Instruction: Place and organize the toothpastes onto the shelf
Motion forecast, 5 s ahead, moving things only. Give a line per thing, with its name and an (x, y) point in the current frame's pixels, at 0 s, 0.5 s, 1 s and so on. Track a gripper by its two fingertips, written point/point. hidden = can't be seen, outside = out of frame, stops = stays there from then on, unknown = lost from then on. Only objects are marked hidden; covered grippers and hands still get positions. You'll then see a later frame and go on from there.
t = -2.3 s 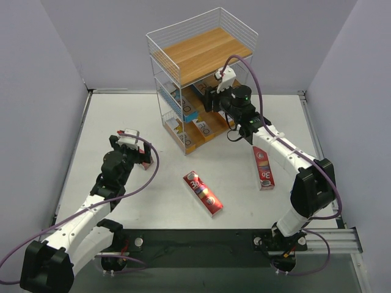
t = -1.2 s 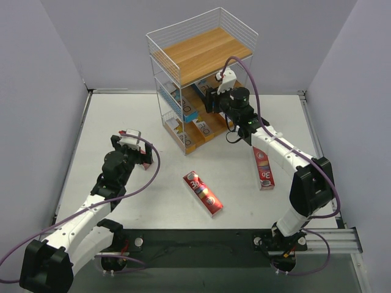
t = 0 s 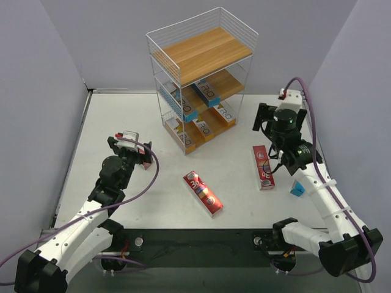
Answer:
blue toothpaste box: (303, 178) (303, 178) (303, 178) (298, 170) (297, 170) (297, 169) (294, 161) (275, 118) (244, 98) (236, 91) (233, 86)
robot's left gripper: (128, 137)/(151, 141) (132, 138)/(155, 144) (136, 140)/(158, 146) (139, 141)/(161, 148) (140, 141)/(162, 149) (140, 141)/(161, 148) (140, 140)/(162, 148) (142, 141)/(163, 149) stops
robot's right gripper: (260, 118)/(284, 121) (307, 157)/(325, 173) (290, 167)/(307, 180) (286, 173)/(298, 182) (282, 170)/(295, 179) (279, 173)/(290, 182) (283, 176)/(291, 181) (268, 144)/(278, 144) (247, 123)/(255, 119) (239, 111)/(247, 106) (235, 103)/(243, 98)

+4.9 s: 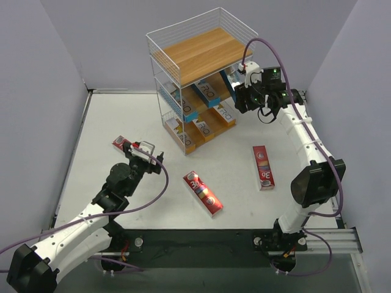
robot's right gripper: (235, 105)/(243, 100) (232, 96)/(240, 91) (229, 91)/(240, 85) (227, 96)/(243, 90) (232, 92)/(244, 88) (231, 88)/(239, 85) (232, 86)/(241, 83) (227, 88)/(245, 83) (247, 111)/(269, 109) (264, 160)/(285, 167) (257, 180)/(276, 189)

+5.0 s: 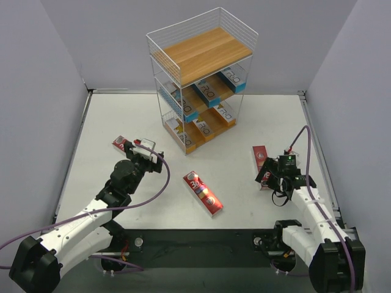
red toothpaste box: (203, 193) (203, 193) (203, 193) (203, 193) (203, 193) (203, 193) (203, 193) (202, 192) (204, 174) (236, 122) (237, 78)
red toothpaste box: (263, 168) (260, 165) (256, 162) stops
robot's left gripper: (142, 143)/(163, 151) (142, 143)/(163, 151) (147, 144)/(167, 153) (173, 156)/(192, 164) (182, 171)/(203, 167) (181, 180)/(200, 174) (171, 172)/(190, 163) (153, 170)/(171, 159) (143, 164)/(161, 153) (134, 154)/(154, 146) (135, 148)/(156, 148)
robot's right gripper: (257, 180)/(276, 189) (247, 182)/(264, 188) (236, 172)/(253, 175) (236, 170)/(256, 171) (236, 177)/(257, 176) (232, 185)/(252, 183) (212, 209)/(228, 197) (209, 214)/(220, 203) (213, 199)/(221, 191) (239, 150)/(251, 142) (244, 104)/(256, 96)

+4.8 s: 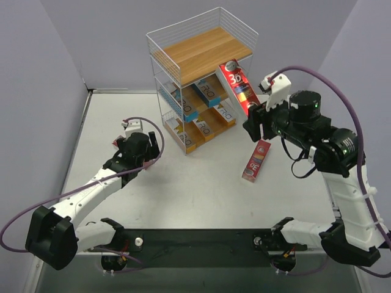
red toothpaste box: (241, 92) (233, 61) (225, 37) (223, 34) (227, 39) (231, 39) (232, 40) (231, 39) stops
robot's left gripper: (134, 152)/(155, 147) (137, 146)/(158, 148) (139, 142)/(160, 146) (137, 141)/(159, 145) (136, 141)/(158, 145) (136, 141)/(158, 145) (136, 141)/(158, 145) (136, 141)/(158, 145) (136, 141)/(158, 144) (136, 141)/(158, 145) (142, 142)/(163, 148)
robot's right gripper: (245, 124)/(258, 117) (239, 83)/(252, 75) (231, 64)/(244, 56) (227, 59)/(239, 52) (226, 58)/(241, 49) (233, 52)/(254, 42) (237, 56)/(258, 49) (240, 51)/(253, 47) (237, 49)/(246, 46) (237, 67)/(260, 62) (273, 100)/(294, 107)

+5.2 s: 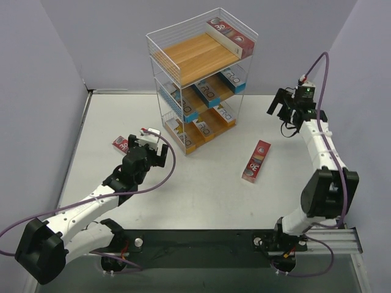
red toothpaste box: (256, 161) (256, 161) (255, 166) (246, 190) (241, 199) (241, 200) (242, 196) (243, 192) stops
robot's left gripper: (142, 142)/(164, 148) (144, 142)/(165, 149) (148, 141)/(169, 150) (154, 144)/(174, 153) (154, 144)/(175, 154) (156, 145)/(176, 156) (157, 146)/(177, 157) (155, 145)/(175, 156) (156, 146)/(176, 157) (157, 147)/(177, 158) (159, 148)/(178, 159)
robot's right gripper: (269, 110)/(287, 118) (256, 124)/(272, 131) (257, 150)/(271, 156) (252, 176)/(266, 184) (233, 178)/(250, 183) (230, 216)/(250, 218) (209, 212)/(228, 210) (197, 192)/(215, 184) (235, 185)/(255, 188) (229, 205)/(248, 206) (233, 207)/(250, 206)

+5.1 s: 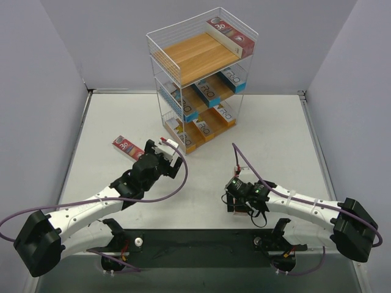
red toothpaste box: (241, 191) (241, 191) (243, 153) (253, 96) (235, 66) (215, 45) (207, 45) stops
robot's right gripper: (232, 208)/(249, 207) (234, 210)/(246, 209) (236, 177)/(249, 174) (253, 126)/(268, 120) (232, 79)/(245, 71) (213, 66)/(224, 58) (212, 63)/(226, 53) (212, 64)/(225, 56) (210, 62)/(221, 55) (208, 60)/(220, 53) (207, 66)/(228, 54)

